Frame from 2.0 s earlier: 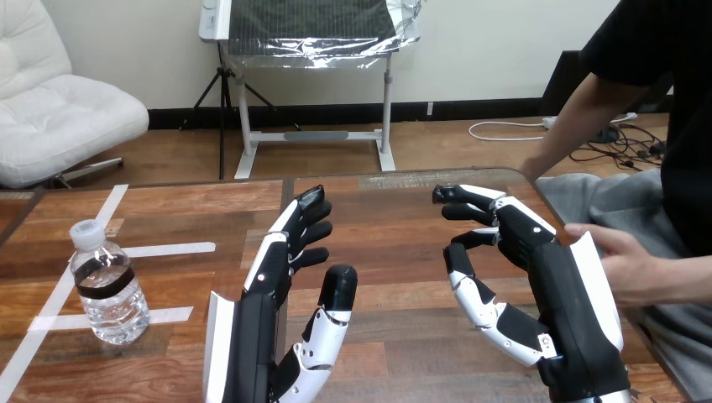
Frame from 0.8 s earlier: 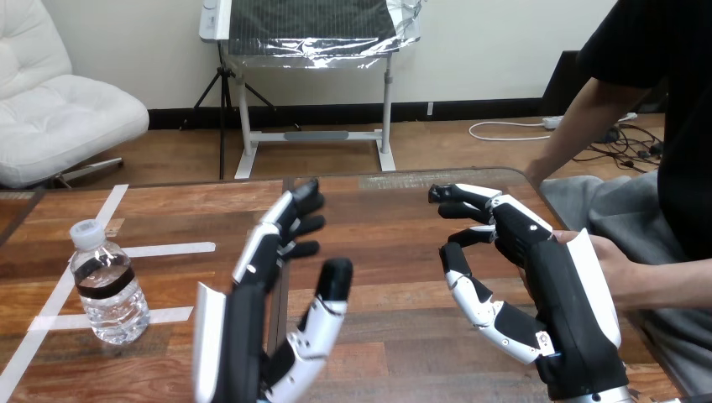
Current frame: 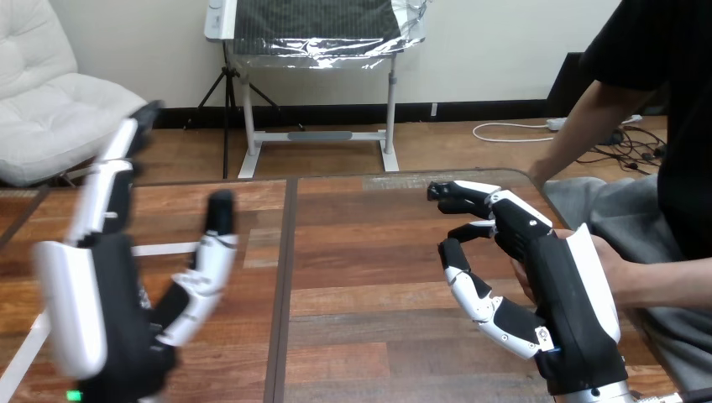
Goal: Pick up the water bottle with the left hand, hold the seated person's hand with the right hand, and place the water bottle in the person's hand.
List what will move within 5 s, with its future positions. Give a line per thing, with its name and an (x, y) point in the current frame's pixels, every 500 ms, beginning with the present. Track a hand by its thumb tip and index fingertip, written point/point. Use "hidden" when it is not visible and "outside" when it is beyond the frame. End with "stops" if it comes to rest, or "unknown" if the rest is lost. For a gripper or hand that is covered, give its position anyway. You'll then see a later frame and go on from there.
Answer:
left robot hand: (221, 194)/(157, 105) (113, 184)/(12, 97) (83, 196)/(2, 132) (76, 204)/(0, 157) (75, 212)/(0, 179) (101, 226)/(11, 198) (130, 236)/(35, 209) (151, 240)/(58, 215) (165, 250)/(69, 225) (172, 259)/(75, 236) (174, 263)/(78, 242)
person's left hand: (543, 233)/(512, 259) (545, 232)/(515, 259) (544, 232)/(512, 256) (544, 232)/(512, 255) (543, 234)/(513, 256) (541, 238)/(510, 256) (538, 243)/(507, 258) (534, 256)/(503, 268) (532, 262)/(499, 274) (531, 266)/(495, 279) (531, 266)/(494, 280)

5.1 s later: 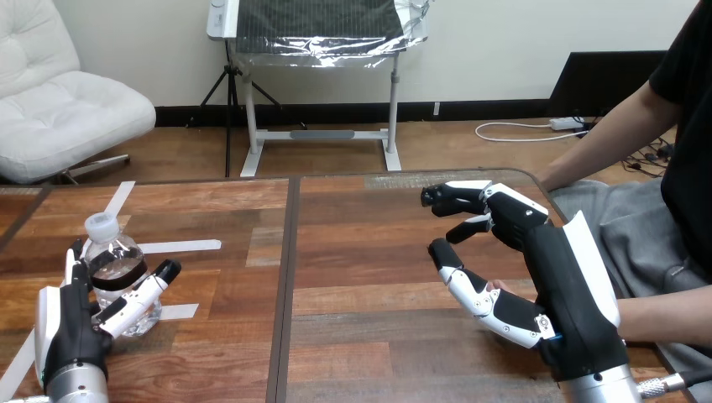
clear water bottle with black band: (122, 279) (122, 279) (133, 282) (143, 284) (144, 285) (144, 286) (160, 286) (192, 286) (237, 287) (280, 275) (305, 251)
left robot hand: (175, 264)/(78, 243) (171, 265)/(81, 249) (173, 278)/(101, 259) (175, 290)/(121, 269) (177, 292)/(123, 271) (177, 292)/(123, 271) (193, 292)/(139, 270) (224, 294)/(167, 269) (268, 298)/(211, 265) (312, 288)/(253, 249) (339, 267)/(277, 222)
right robot hand: (436, 243)/(423, 196) (436, 244)/(423, 198) (437, 243)/(423, 199) (439, 242)/(425, 200) (443, 240)/(430, 199) (444, 240)/(431, 200) (445, 240)/(432, 200) (446, 240)/(433, 199) (444, 241)/(433, 197) (442, 243)/(433, 196) (441, 258)/(436, 198)

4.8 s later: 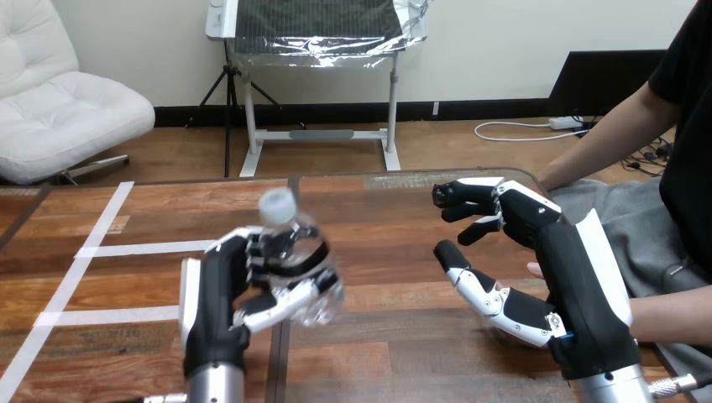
clear water bottle with black band: (300, 260) (314, 233) (316, 240) stops
left robot hand: (334, 275)/(274, 232) (350, 252)/(284, 201) (353, 259)/(286, 209) stops
right robot hand: (441, 245)/(434, 195) (443, 285)/(442, 204) (477, 325)/(468, 225) (508, 333)/(498, 230) (534, 343)/(520, 237) (562, 343)/(549, 241) (590, 351)/(572, 255) (608, 363)/(587, 271) (624, 375)/(599, 287) (626, 371)/(601, 287) (629, 378)/(602, 301)
person's left hand: (527, 267)/(491, 281) (527, 266)/(493, 282) (526, 267)/(493, 283) (523, 266)/(491, 282) (522, 266)/(489, 282) (521, 269)/(491, 283) (516, 272)/(493, 284) (513, 273)/(491, 284) (511, 274)/(489, 284) stops

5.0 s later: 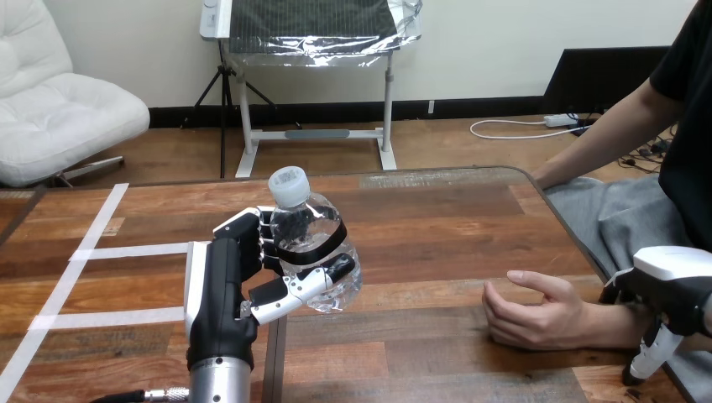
clear water bottle with black band: (315, 243) (315, 243) (314, 243) (309, 242) (305, 242) stops
left robot hand: (352, 263)/(284, 212) (352, 262)/(284, 212) (350, 262)/(283, 210) (345, 261)/(278, 211) (340, 260)/(273, 212) stops
right robot hand: (629, 378)/(602, 301) (625, 372)/(602, 297) (622, 363)/(601, 292) (616, 356)/(596, 288) (612, 351)/(593, 292) (607, 346)/(592, 290) (605, 344)/(588, 286) (604, 343)/(585, 284) (604, 343)/(583, 283) stops
person's left hand: (507, 274)/(487, 284) (505, 274)/(486, 284) (502, 274)/(485, 282) (501, 272)/(484, 280) (497, 268)/(482, 274) (494, 265)/(481, 271) (492, 263)/(479, 270) stops

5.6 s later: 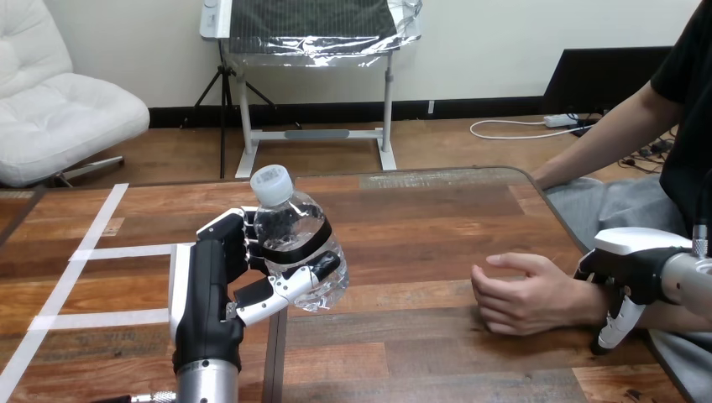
right robot hand: (596, 348)/(577, 278) (596, 347)/(578, 277) (595, 345)/(580, 277) (592, 342)/(578, 275) (579, 334)/(574, 272) (573, 330)/(572, 271) (571, 327)/(572, 271) (570, 325)/(572, 271) (566, 323)/(571, 272) (565, 322)/(571, 269) (564, 321)/(570, 263)
person's left hand: (486, 259)/(474, 266) (484, 253)/(472, 259) (484, 254)/(472, 260) (482, 250)/(469, 257) (481, 244)/(469, 250) (481, 244)/(469, 249) (483, 246)/(472, 250) (484, 246)/(474, 249) (484, 248)/(474, 252) (486, 245)/(478, 247) (486, 238)/(478, 239)

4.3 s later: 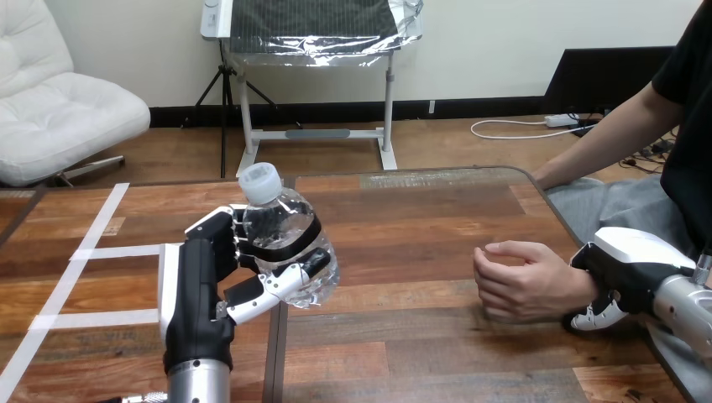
clear water bottle with black band: (288, 238) (287, 238) (290, 236) (298, 233) (312, 233) (327, 234) (337, 230) (350, 229) (366, 228) (386, 225) (407, 219)
left robot hand: (327, 256)/(257, 208) (326, 256)/(256, 208) (330, 253)/(259, 206) (336, 251)/(267, 202) (348, 252)/(281, 201) (363, 255)/(297, 200) (373, 251)/(307, 195) (385, 251)/(319, 193) (401, 252)/(336, 191) (422, 250)/(357, 184) (443, 246)/(378, 176)
right robot hand: (565, 322)/(571, 271) (565, 323)/(572, 267) (562, 318)/(568, 257) (560, 312)/(568, 250) (560, 309)/(568, 245) (560, 307)/(568, 242) (549, 301)/(557, 234) (538, 296)/(545, 226) (529, 292)/(535, 221) (522, 289)/(526, 218) (516, 287)/(520, 214)
person's left hand: (486, 247)/(477, 249) (486, 243)/(478, 244) (485, 232)/(477, 233) (484, 221)/(476, 222) (483, 219)/(475, 219) (482, 218)/(474, 218) (463, 214)/(440, 232) (447, 211)/(419, 242) (431, 215)/(414, 265) (417, 221)/(411, 293) (415, 219)/(413, 302)

